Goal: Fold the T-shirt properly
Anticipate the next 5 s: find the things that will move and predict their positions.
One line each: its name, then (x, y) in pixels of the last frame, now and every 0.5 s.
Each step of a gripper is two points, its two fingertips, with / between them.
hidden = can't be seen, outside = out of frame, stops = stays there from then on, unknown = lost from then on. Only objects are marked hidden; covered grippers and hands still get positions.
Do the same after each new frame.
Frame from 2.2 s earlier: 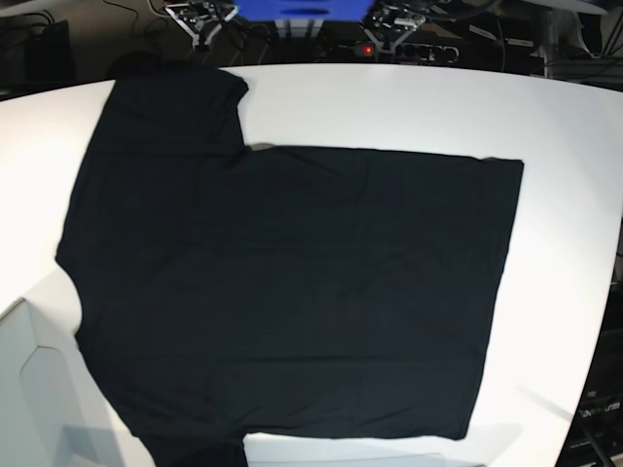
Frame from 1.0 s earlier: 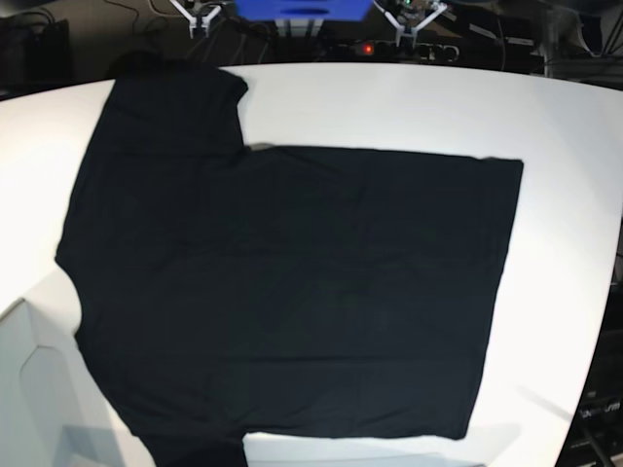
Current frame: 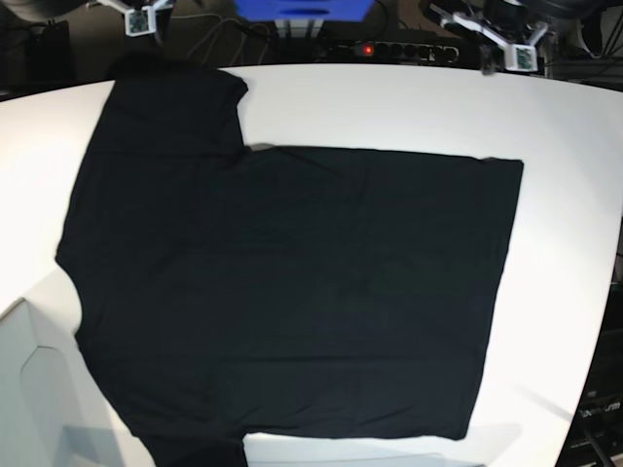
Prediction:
black T-shirt: (275, 275) (275, 275) (275, 275) (275, 275) (276, 271) (276, 268) (277, 266) (279, 263) stops
robot's left gripper: (491, 74)/(488, 73) (540, 131)/(511, 138) (535, 164)/(510, 174) (511, 172)/(510, 172) (510, 159)/(509, 159) (509, 150)/(508, 150) (508, 149)/(507, 149) (516, 145)/(515, 145) stops
robot's right gripper: (163, 41)/(161, 42) (170, 89)/(146, 92) (169, 108)/(145, 111) (141, 123)/(117, 125) (114, 153)/(87, 153) (117, 144)/(91, 144) (115, 142)/(113, 143) (94, 143)/(81, 145) (106, 134)/(84, 134) (110, 135)/(92, 136) (101, 134)/(100, 134)

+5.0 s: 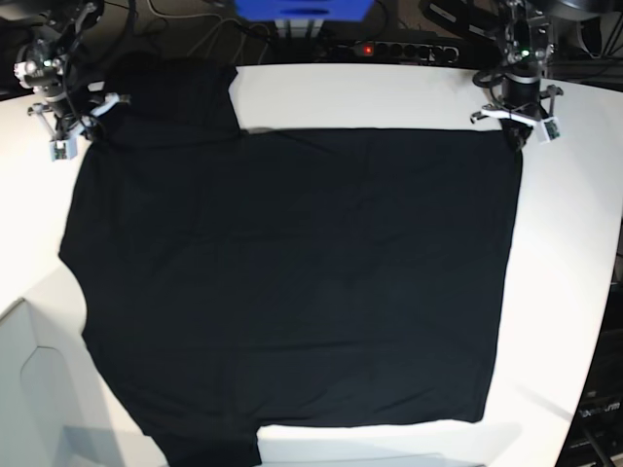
black T-shirt: (279, 262) (279, 267) (277, 296) (279, 317) (279, 324) (279, 326) stops
robot's left gripper: (516, 144)/(515, 144) (518, 179)/(518, 179) (543, 237)/(542, 238) (529, 263)/(528, 263) (532, 283)/(531, 283) (513, 289)/(512, 289) (516, 294)/(515, 295) (517, 302)/(513, 305) (518, 284)/(493, 297) (503, 252)/(478, 263) (495, 257)/(492, 258)
robot's right gripper: (101, 134)/(100, 134) (97, 174)/(95, 174) (92, 233)/(90, 233) (88, 288)/(86, 288) (112, 325)/(111, 324) (103, 329)/(101, 329) (100, 329)/(99, 329) (90, 328)/(89, 327) (98, 330)/(79, 324) (91, 295)/(72, 289) (70, 266)/(52, 259)

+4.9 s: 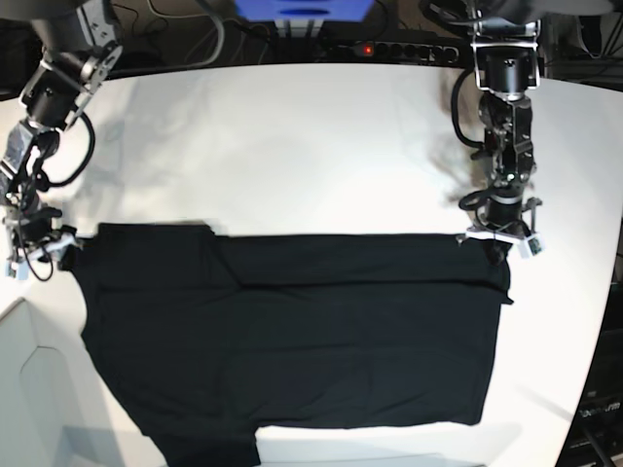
black T-shirt: (279, 329) (279, 329) (277, 326) (273, 281) (273, 301) (274, 317) (275, 314) (276, 311) (277, 304) (276, 277) (275, 249)
robot's left gripper: (496, 257)/(494, 258) (495, 256)/(492, 257) (495, 247)/(493, 248) (512, 217)/(510, 218) (522, 266)/(519, 268) (523, 256)/(520, 257) (529, 254)/(526, 255) (522, 232)/(519, 233) (520, 225)/(517, 226) (543, 239)/(540, 240) (530, 167)/(528, 168)
robot's right gripper: (70, 272)/(51, 266) (73, 256)/(55, 249) (69, 247)/(66, 246) (41, 224)/(38, 224) (33, 301)/(30, 301) (32, 316)/(29, 316) (30, 307)/(27, 307) (22, 295)/(18, 296) (20, 291)/(17, 291) (8, 289)/(5, 289) (21, 210)/(18, 210)

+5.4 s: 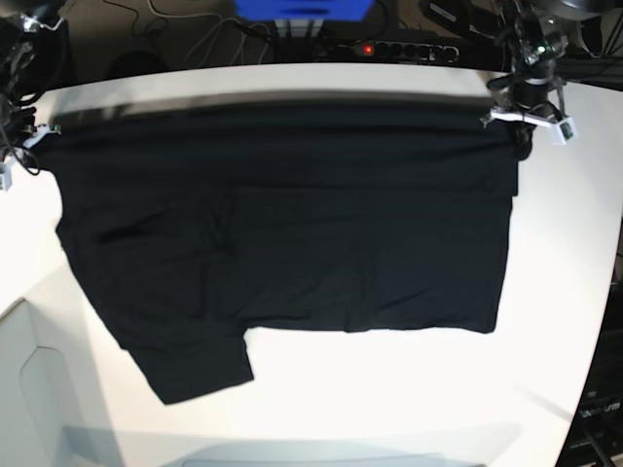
black T-shirt: (274, 228) (274, 216) (274, 207) (274, 207) (274, 207) (274, 207) (274, 208) (274, 208) (274, 207) (275, 202) (284, 185)
robot's left gripper: (525, 142)/(523, 144) (524, 124)/(522, 126) (533, 110)/(506, 123) (579, 182)/(551, 201) (554, 257)/(527, 276) (540, 294)/(513, 312) (514, 299)/(484, 309) (488, 305)/(486, 305) (486, 299)/(485, 299) (509, 304)/(507, 305) (528, 271)/(527, 272)
robot's right gripper: (29, 158)/(26, 158) (49, 121)/(46, 121) (54, 121)/(38, 121) (26, 181)/(6, 178) (100, 316)/(79, 317) (120, 317)/(102, 314) (123, 313)/(105, 310) (127, 311)/(124, 311) (109, 317)/(106, 317) (99, 323)/(97, 323) (81, 295)/(78, 295)

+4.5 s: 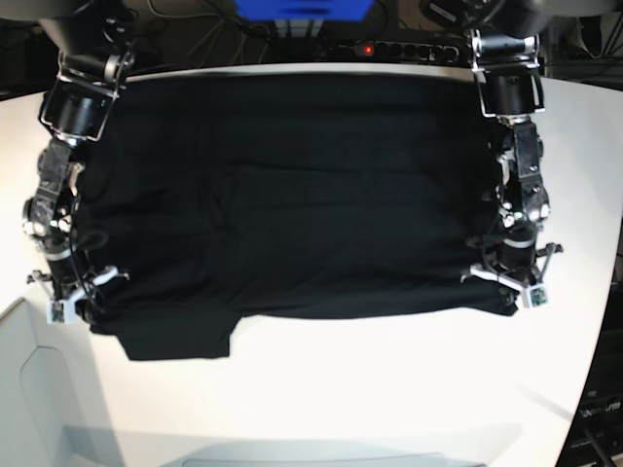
black T-shirt: (275, 202) (284, 185) (285, 161) (282, 154) (281, 153) (281, 153) (281, 153) (280, 153) (281, 152) (283, 148) (284, 147)
robot's left gripper: (509, 304)/(507, 305) (528, 271)/(527, 272) (529, 223)/(527, 223) (518, 196)/(516, 196) (516, 183)/(512, 184) (524, 179)/(506, 184) (524, 179)/(507, 184) (524, 179)/(507, 184) (526, 180)/(509, 185) (533, 178)/(515, 182) (534, 169)/(516, 173)
robot's right gripper: (99, 323)/(97, 323) (81, 295)/(78, 295) (82, 229)/(79, 229) (85, 194)/(82, 194) (91, 193)/(75, 196) (118, 246)/(94, 251) (130, 247)/(109, 251) (122, 249)/(120, 250) (90, 229)/(88, 230) (73, 168)/(71, 169) (76, 146)/(73, 146)

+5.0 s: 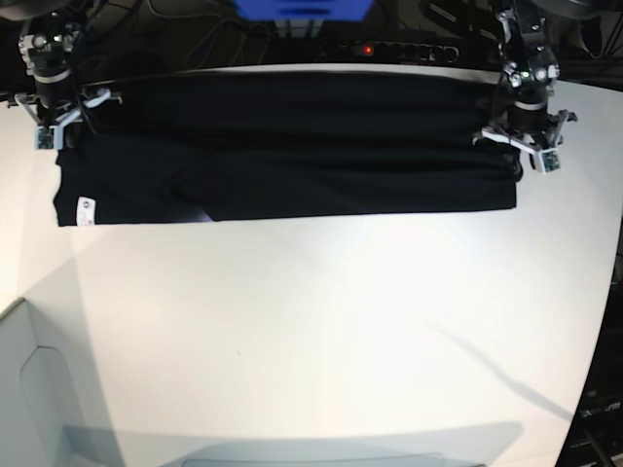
black T-shirt: (284, 147) (284, 147) (284, 147) (282, 147) (281, 148) (287, 156) (292, 161) (294, 161) (292, 161) stops
robot's left gripper: (534, 169)/(516, 173) (533, 160)/(515, 164) (537, 156)/(511, 161) (524, 149)/(494, 154) (498, 152)/(495, 153) (539, 177)/(537, 178) (496, 169)/(494, 170) (539, 166)/(526, 172) (543, 155)/(518, 167) (516, 160)/(494, 168) (511, 162)/(507, 163)
robot's right gripper: (76, 146)/(73, 146) (66, 144)/(44, 143) (120, 152)/(100, 151) (117, 153)/(97, 153) (117, 154)/(97, 153) (122, 166)/(101, 166) (129, 170)/(109, 170) stops

